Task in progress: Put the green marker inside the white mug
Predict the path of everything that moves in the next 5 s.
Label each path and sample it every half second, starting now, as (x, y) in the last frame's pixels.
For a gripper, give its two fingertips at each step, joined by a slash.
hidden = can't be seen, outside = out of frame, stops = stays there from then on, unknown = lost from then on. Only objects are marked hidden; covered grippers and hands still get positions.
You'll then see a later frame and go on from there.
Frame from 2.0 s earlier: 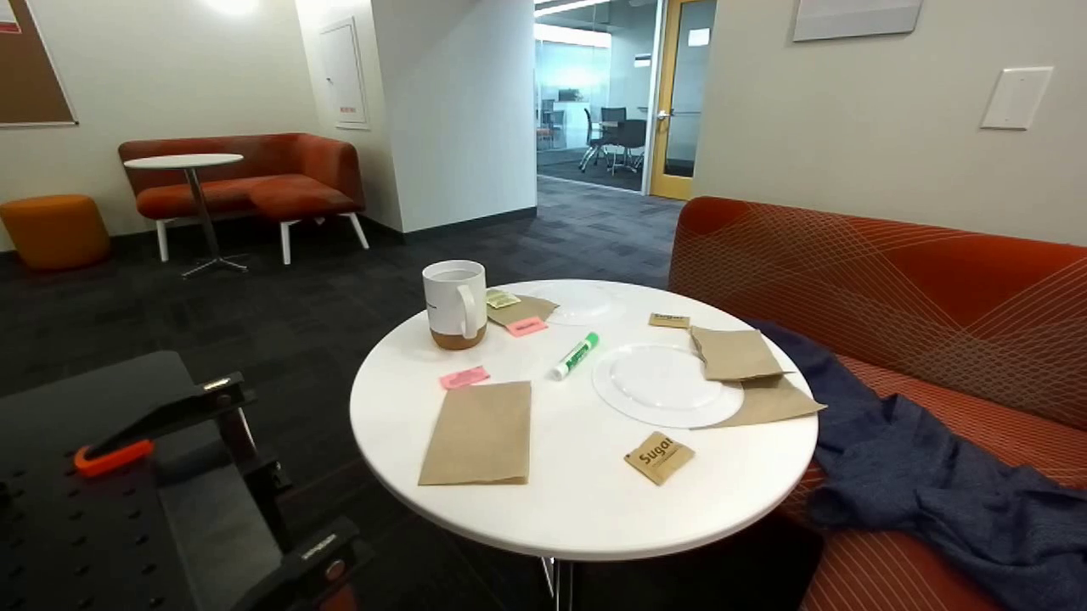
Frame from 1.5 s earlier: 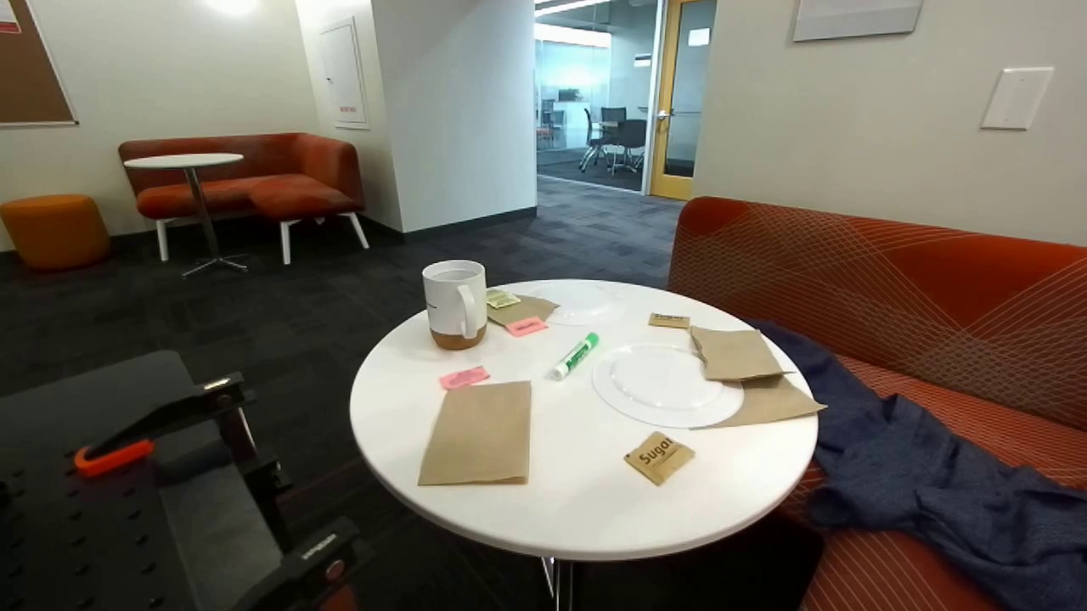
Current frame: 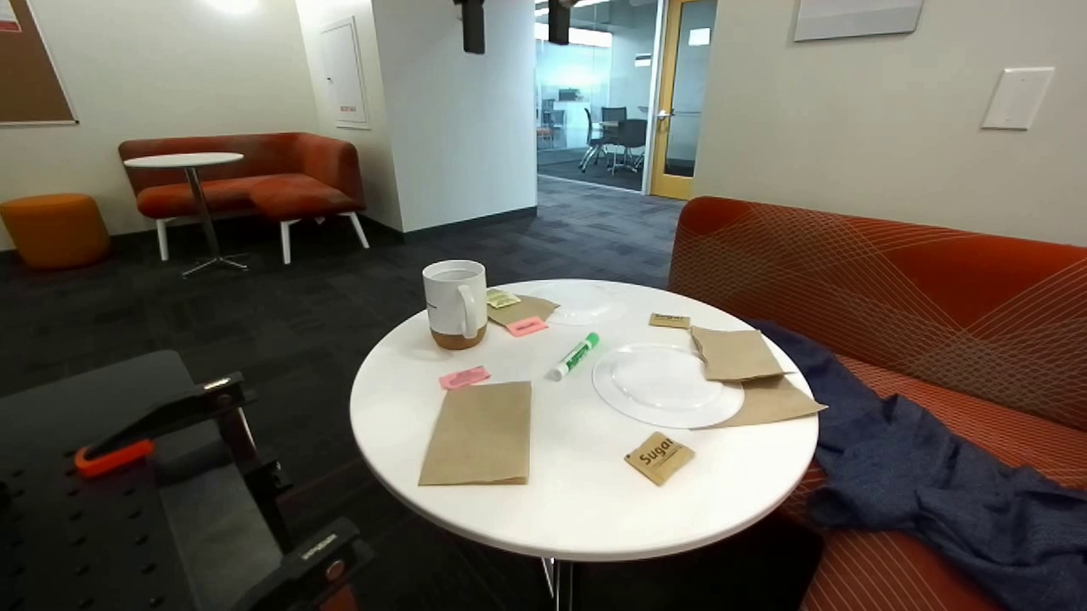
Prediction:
gripper: (557, 46)/(479, 54) (562, 132)/(492, 131) (564, 206)/(499, 198) (567, 254)/(507, 241) (569, 293)/(508, 279) (582, 316)/(523, 302) (593, 332)/(535, 319) (609, 336)/(553, 323) (616, 342)/(561, 329) (615, 352)/(561, 339) (601, 357)/(573, 350)

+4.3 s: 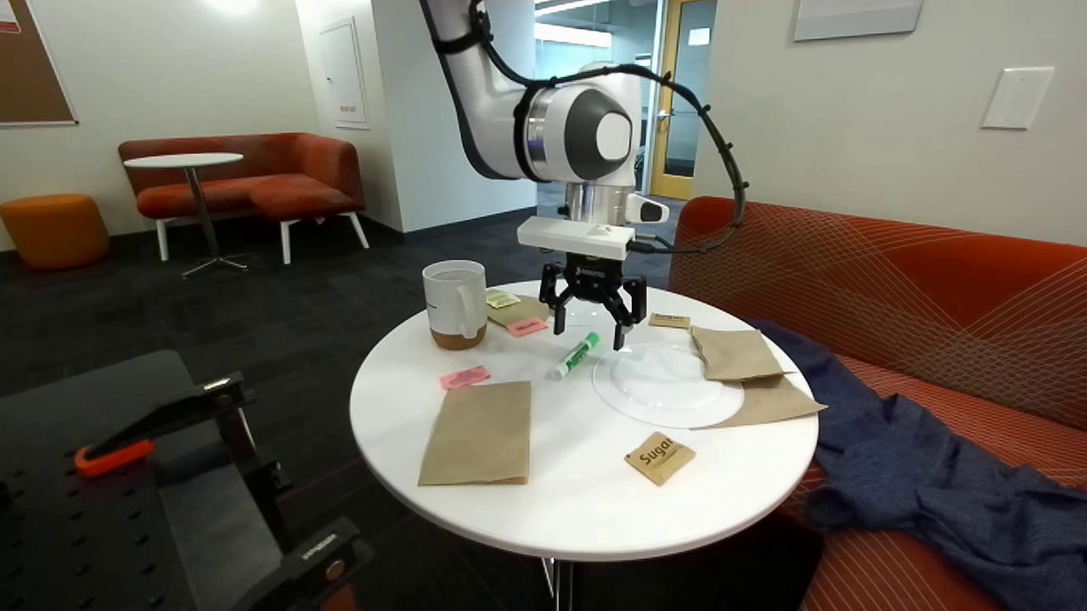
green marker: (576, 355) (576, 355) (577, 356) (579, 353) (579, 311) (562, 267) (542, 222) (548, 232) (562, 234) (567, 229) (562, 218)
gripper: (616, 348)/(561, 334) (607, 357)/(565, 347) (593, 355)/(582, 352) (594, 351)/(583, 349) (599, 312)/(587, 309) (577, 246)/(564, 245) (563, 225)/(549, 223) (567, 231)/(553, 230) (576, 240)/(564, 238) (575, 232)/(563, 230) (570, 215)/(558, 214)

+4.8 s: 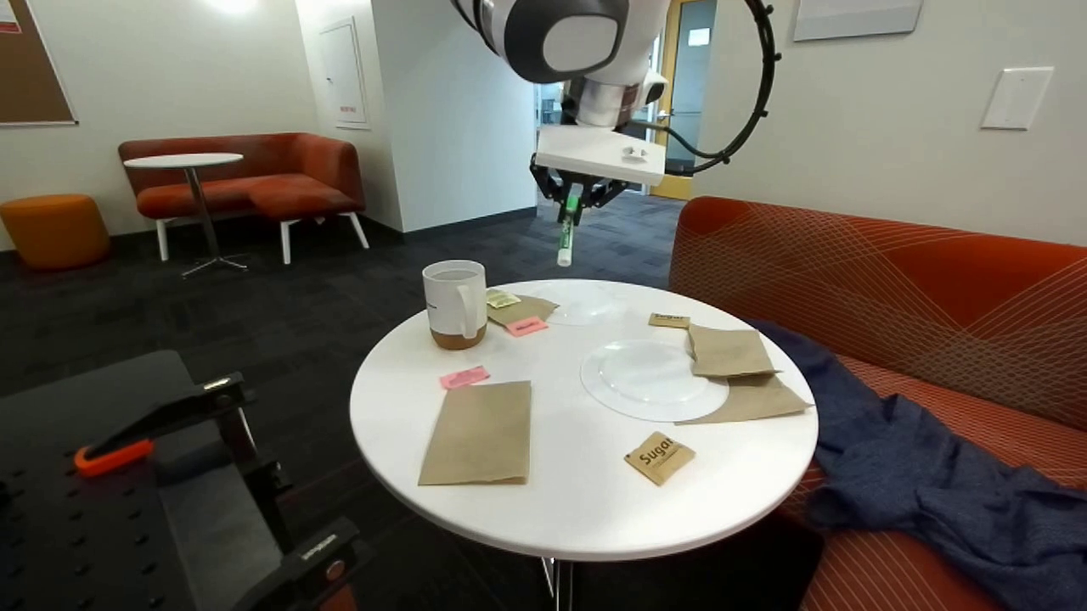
green marker: (569, 224) (550, 208) (531, 194) (510, 186) (485, 181) (462, 187) (454, 201) (458, 223) (460, 247) (459, 276) (458, 294)
gripper: (575, 224)/(563, 222) (561, 202)/(549, 201) (535, 190)/(525, 189) (512, 182)/(503, 182) (483, 170)/(476, 170) (456, 178)/(449, 178) (454, 194)/(447, 195) (457, 220)/(451, 221) (453, 231)/(445, 232) (463, 224)/(442, 228) (476, 190)/(452, 194)

